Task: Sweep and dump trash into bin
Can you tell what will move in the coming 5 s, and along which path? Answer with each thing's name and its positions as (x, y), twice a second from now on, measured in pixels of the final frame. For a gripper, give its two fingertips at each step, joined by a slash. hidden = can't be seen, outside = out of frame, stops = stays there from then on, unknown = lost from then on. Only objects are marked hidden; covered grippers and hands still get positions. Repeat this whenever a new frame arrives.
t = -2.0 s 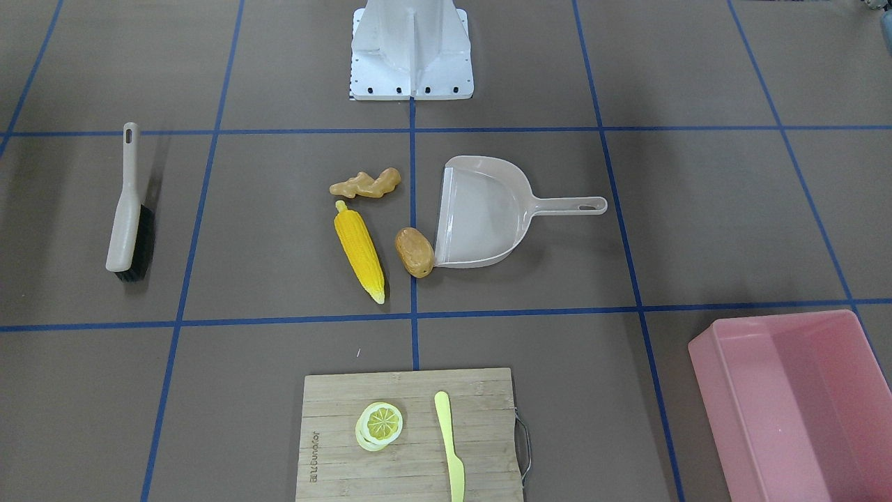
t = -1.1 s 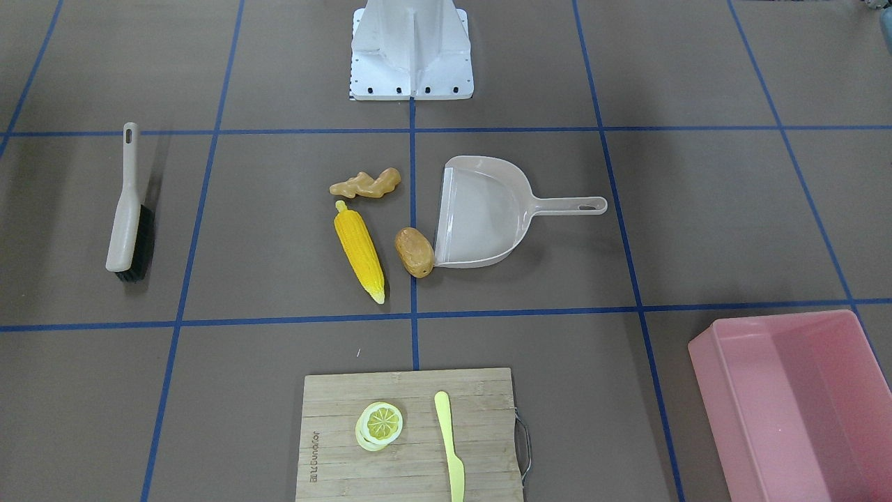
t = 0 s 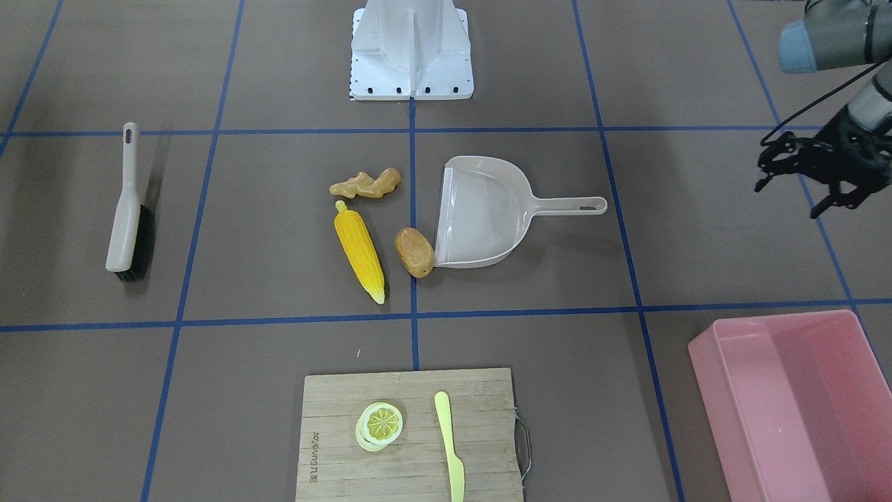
white brush with black bristles: (130, 215) (130, 215) (130, 215) (130, 215) (130, 215) (130, 215) (130, 215) (131, 215) (165, 221) (211, 232) (276, 246)
robot's left gripper: (799, 215)/(748, 189) (684, 192)/(646, 156) (607, 177)/(592, 140) (585, 181)/(583, 146) (588, 205)/(584, 168) (580, 220)/(575, 183) stops
robot's right gripper: outside outside (109, 152)/(53, 149) (148, 148)/(97, 148) (161, 155)/(111, 157) (162, 158)/(118, 160) (149, 164)/(129, 166) (150, 156)/(136, 157) (176, 153)/(160, 154) (218, 172)/(202, 174) (279, 197)/(264, 199)

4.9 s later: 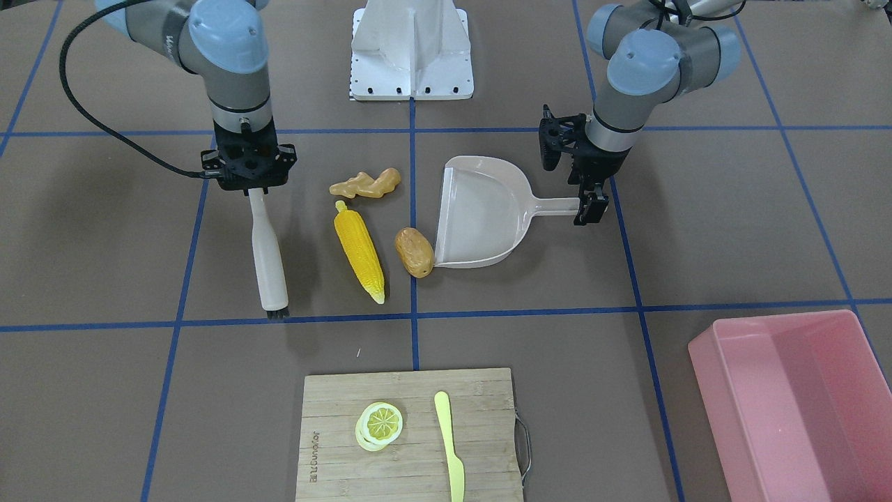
white brush with black bristles: (266, 250) (318, 232) (370, 215) (414, 200) (440, 193) (422, 181) (399, 177) (365, 175) (331, 173) (349, 187) (378, 203)
yellow corn cob: (360, 251) (386, 244) (412, 237) (434, 231) (445, 230) (405, 225) (394, 224) (388, 222) (383, 221) (393, 225) (408, 231)
brown potato: (414, 252) (435, 247) (456, 241) (473, 237) stops
ginger root: (367, 184) (367, 184) (368, 183) (368, 183) (368, 183) (368, 183) (368, 182) (369, 182) (369, 181) (383, 180) (401, 180)
robot's right gripper: (266, 191)/(251, 193) (318, 195)/(304, 196) (363, 164)/(350, 166) (402, 149)/(389, 152) (432, 143)/(419, 146) (417, 127)/(403, 130) (327, 133)/(312, 134) (285, 127)/(270, 125) (332, 119)/(319, 118) (365, 124)/(352, 123) (393, 155)/(381, 155)

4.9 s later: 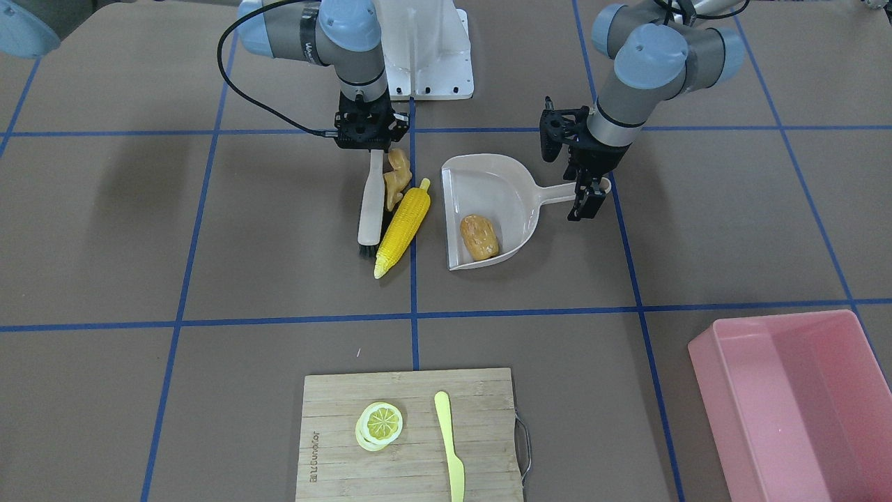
white brush with black bristles: (372, 201) (403, 210) (427, 210) (448, 204) (468, 198) (472, 187) (475, 175) (458, 167) (435, 162) (418, 170) (405, 191)
yellow corn cob: (403, 229) (430, 238) (453, 239) (473, 235) (493, 232) (485, 229) (475, 225) (468, 223) (462, 221) stops
brown potato: (479, 237) (479, 237) (491, 235) (508, 231) (525, 228) stops
ginger root: (396, 179) (422, 186) (442, 185) (458, 179) (474, 173) stops
robot's left gripper: (572, 220)/(568, 182) (573, 221)/(569, 183) (574, 222)/(570, 184) (575, 223)/(570, 185) (575, 223)/(571, 185) (576, 223)/(572, 186) (576, 223)/(572, 186) (580, 223)/(576, 186) (580, 222)/(575, 185) (582, 223)/(577, 186) (593, 220)/(585, 185)
robot's right gripper: (388, 150)/(375, 150) (417, 161)/(405, 161) (446, 164)/(434, 164) (473, 152)/(461, 153) (495, 141)/(483, 142) (503, 131)/(491, 132) (503, 111)/(491, 111) (483, 112)/(471, 111) (449, 99)/(436, 99) (412, 114)/(398, 114) (404, 133)/(391, 133)

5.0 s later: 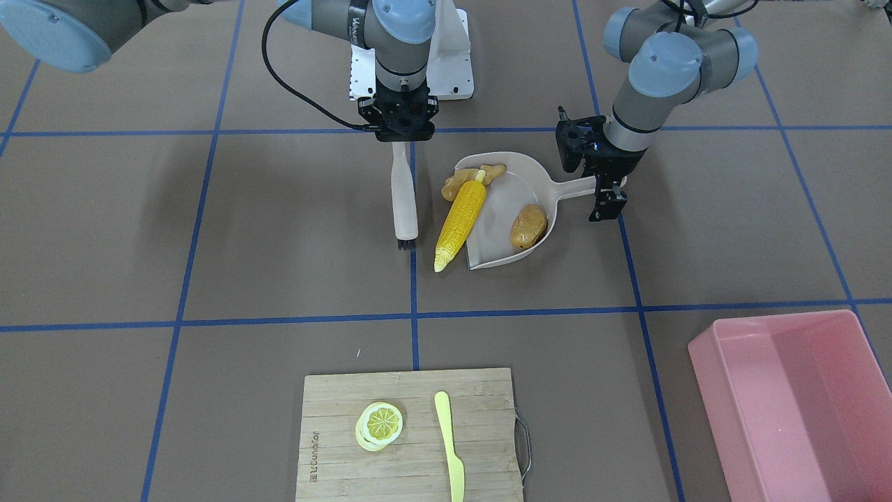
white brush with black bristles: (404, 192) (424, 191) (443, 190) (463, 188) (461, 173) (460, 159) (401, 162) (329, 168) (220, 197) (149, 205) (87, 208)
white dustpan: (520, 205) (520, 206) (521, 207) (521, 208) (522, 210) (523, 212) (523, 213) (523, 215) (511, 215) (553, 231) (607, 250)
yellow corn cob: (460, 220) (472, 223) (484, 225) (496, 227) (497, 231) (497, 234) (499, 235) (500, 237) (490, 237) (538, 255) (599, 276)
brown potato: (528, 226) (528, 228) (527, 230) (527, 231) (528, 233) (529, 234) (531, 235) (532, 237) (522, 237) (572, 250) (635, 265)
ginger root: (472, 180) (482, 178) (491, 177) (500, 176) (500, 181) (499, 187) (499, 189) (499, 191) (486, 191) (523, 205) (570, 223)
robot's left gripper: (593, 219)/(585, 185) (593, 215)/(585, 189) (591, 208)/(586, 195) (589, 203)/(586, 196) (588, 200)/(586, 195) (585, 196)/(585, 193) (588, 194)/(587, 193) (585, 195)/(585, 194) (575, 194)/(574, 193) (583, 197)/(583, 196) (637, 209)/(637, 208)
robot's right gripper: (405, 133)/(392, 134) (406, 139)/(393, 139) (429, 149)/(417, 150) (463, 138)/(451, 139) (478, 125)/(466, 126) (470, 103)/(456, 104) (406, 86)/(392, 87) (305, 118)/(289, 119) (233, 134)/(216, 135) (159, 143)/(142, 145) (99, 145)/(83, 146)

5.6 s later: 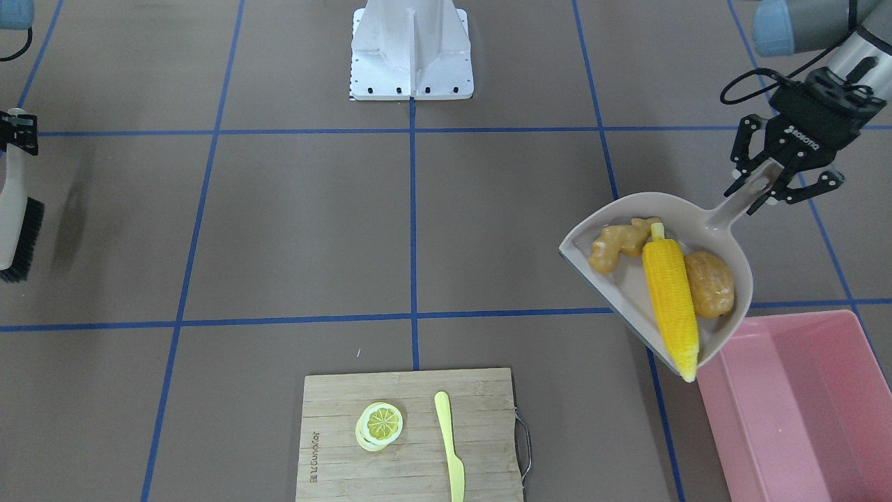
white brush with black bristles: (15, 212) (11, 219) (6, 227) (5, 231) stops
white dustpan: (669, 272) (757, 295) (845, 319) (883, 337) (879, 350) (857, 355) (670, 277) (517, 216) (508, 219) (500, 223) (499, 226)
yellow corn cob: (670, 301) hidden hidden hidden hidden (764, 441) stops
brown potato: (708, 283) hidden hidden hidden hidden (850, 501) (851, 496) stops
ginger root: (624, 243) (718, 275) (811, 307) (830, 332) (788, 349) (750, 366) stops
robot's left gripper: (736, 209)/(735, 208) (871, 218)/(869, 217) outside outside outside outside (772, 263)/(771, 261) (579, 204)/(579, 203) (566, 195)/(566, 194) (565, 212)/(565, 210) (563, 227)/(564, 195)
robot's right gripper: (44, 151)/(28, 152) (28, 162)/(13, 163) (27, 169)/(11, 170) (28, 178)/(13, 179) (33, 180)/(11, 181) (44, 179)/outside (33, 189)/outside outside outside outside outside

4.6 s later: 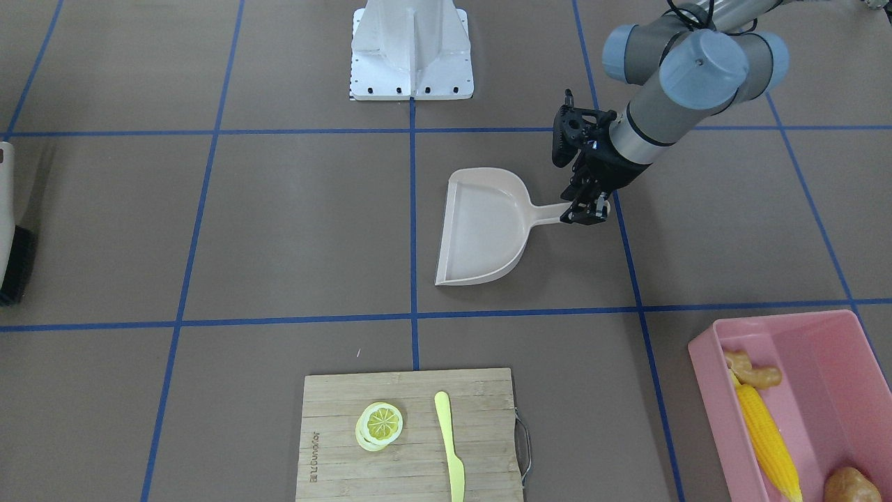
robot's left gripper: (564, 215)/(564, 210) (565, 230)/(565, 189) (679, 262)/(658, 214) outside/(847, 228) outside/(880, 210) outside outside outside outside outside outside

